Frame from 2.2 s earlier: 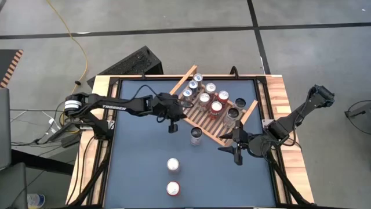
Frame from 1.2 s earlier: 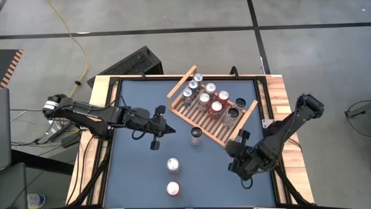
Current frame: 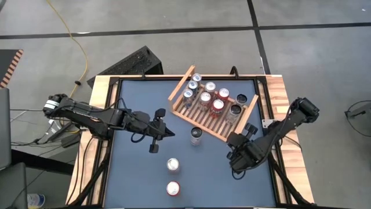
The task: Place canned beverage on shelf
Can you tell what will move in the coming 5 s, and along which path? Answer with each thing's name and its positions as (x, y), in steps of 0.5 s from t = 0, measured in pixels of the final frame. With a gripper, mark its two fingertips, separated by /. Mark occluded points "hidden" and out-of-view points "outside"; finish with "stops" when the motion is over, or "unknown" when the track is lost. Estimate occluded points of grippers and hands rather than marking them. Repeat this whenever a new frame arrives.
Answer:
robot's left gripper: (175, 135)/(175, 135) (175, 135)/(175, 135) (174, 136)/(174, 136) (162, 142)/(162, 142) (157, 148)/(157, 148) stops
robot's right gripper: (235, 135)/(235, 135) (238, 130)/(238, 130) (232, 130)/(232, 130) (205, 140)/(204, 128) (197, 138)/(193, 125) stops

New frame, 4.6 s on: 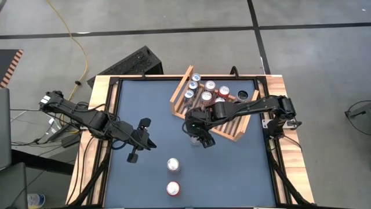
silver can with black lid: (197, 136) (197, 136) (198, 136) (200, 137) (214, 134) (226, 129) (230, 126) stops
robot's right gripper: (197, 139)/(193, 127) (198, 140)/(193, 128) (198, 141)/(193, 130) (199, 139)/(198, 130) (215, 132)/(216, 123) (229, 128)/(232, 119) (232, 126)/(235, 118) (230, 123)/(233, 116) (230, 124)/(234, 117) (229, 127)/(233, 117) (230, 125)/(235, 115)

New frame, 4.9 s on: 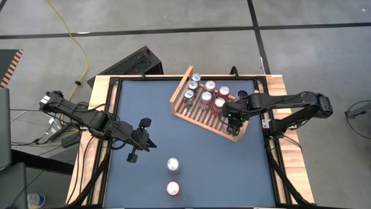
robot's left gripper: (157, 147)/(157, 147) (156, 149)/(156, 149) (157, 157)/(157, 158) (159, 166)/(153, 176) (171, 158)/(164, 170) (178, 161)/(170, 171) (174, 156)/(168, 166) (164, 157)/(159, 167) (168, 157)/(164, 168) (171, 157)/(168, 168) (176, 158)/(174, 168)
robot's right gripper: (230, 125)/(234, 115) (234, 119)/(239, 109) (235, 122)/(240, 111) (237, 133)/(241, 120) (234, 142)/(238, 129) (232, 146)/(236, 133) (231, 147)/(235, 133) (202, 158)/(203, 144) (186, 160)/(185, 146) (180, 167)/(178, 153) (181, 170)/(178, 156)

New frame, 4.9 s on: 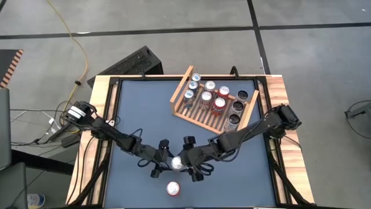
silver can with silver lid: (177, 164) (179, 163) (181, 161) (183, 159) (183, 159) (183, 159) (183, 159) (188, 149) (200, 126) (202, 113) (202, 111)
robot's left gripper: (176, 159)/(173, 169) (179, 152)/(177, 162) (181, 152)/(178, 163) (180, 152)/(178, 163) (181, 152)/(178, 163) (181, 152)/(178, 163) (181, 151)/(178, 162) (180, 153)/(177, 163) (172, 146)/(169, 157) (169, 141)/(166, 153) (168, 141)/(165, 153)
robot's right gripper: (180, 170)/(178, 156) (181, 170)/(178, 152) (181, 164)/(181, 147) (182, 164)/(182, 148) (181, 164)/(181, 148) (181, 165)/(181, 149) (181, 163)/(182, 151) (185, 157)/(185, 147) (198, 128)/(200, 119) (198, 115)/(201, 107) (198, 112)/(202, 104)

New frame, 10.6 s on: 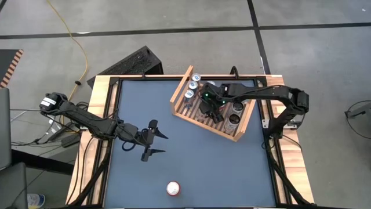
robot's right gripper: (205, 116)/(200, 106) (204, 116)/(199, 106) (202, 113)/(198, 104) (202, 113)/(198, 104) (203, 113)/(199, 102) (203, 114)/(199, 103) (203, 111)/(199, 100) (200, 114)/(196, 103) (193, 117)/(192, 115) (196, 113)/(196, 113) (198, 111)/(198, 111)

